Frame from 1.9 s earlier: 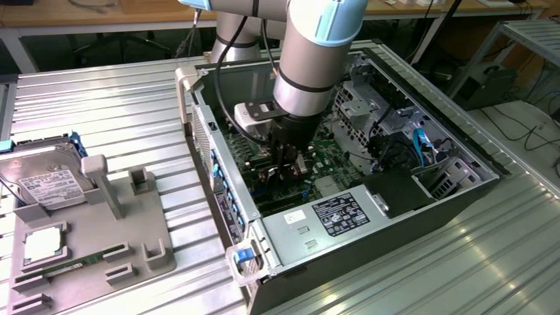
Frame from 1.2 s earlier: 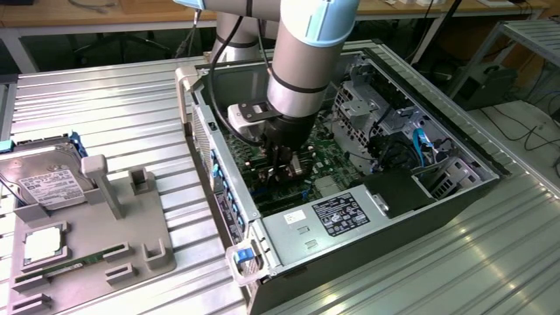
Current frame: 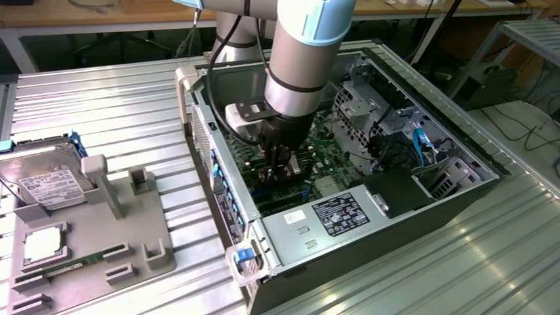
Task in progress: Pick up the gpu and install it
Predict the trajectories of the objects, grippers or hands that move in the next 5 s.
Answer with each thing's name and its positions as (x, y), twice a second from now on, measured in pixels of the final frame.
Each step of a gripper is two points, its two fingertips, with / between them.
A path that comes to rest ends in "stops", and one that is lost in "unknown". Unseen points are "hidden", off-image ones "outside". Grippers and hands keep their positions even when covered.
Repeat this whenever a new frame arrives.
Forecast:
gripper: (270, 172)/(274, 180) (270, 172)/(274, 180) (269, 173)/(273, 182) (269, 173)/(273, 182) (269, 172)/(274, 182) (269, 167)/(276, 182) (272, 157)/(279, 172) (273, 155)/(280, 170) (274, 158)/(279, 167) (276, 162)/(277, 163) (276, 162)/(276, 163)

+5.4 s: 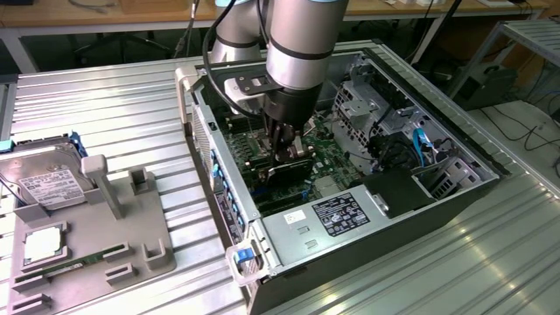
gripper: (276, 162)/(276, 163) (276, 162)/(276, 163) (271, 164)/(271, 164) (268, 165)/(268, 165) (261, 167)/(261, 167) (260, 165)/(260, 165) (260, 162)/(260, 162) (260, 161)/(260, 161) (256, 162)/(256, 162) (237, 166)/(237, 166) (239, 160)/(239, 161)

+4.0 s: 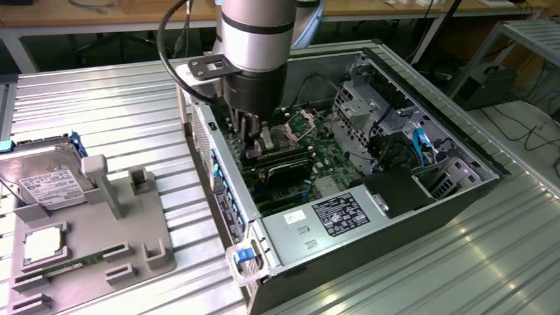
gripper: (256, 162)/(256, 162) (237, 166)/(237, 166) (239, 160)/(239, 161) (237, 161)/(237, 162) (237, 163)/(237, 163) (235, 163)/(235, 163) (234, 164)/(234, 164) (236, 165)/(236, 166) (239, 164)/(239, 164) (246, 162)/(246, 162) (254, 160)/(255, 161)

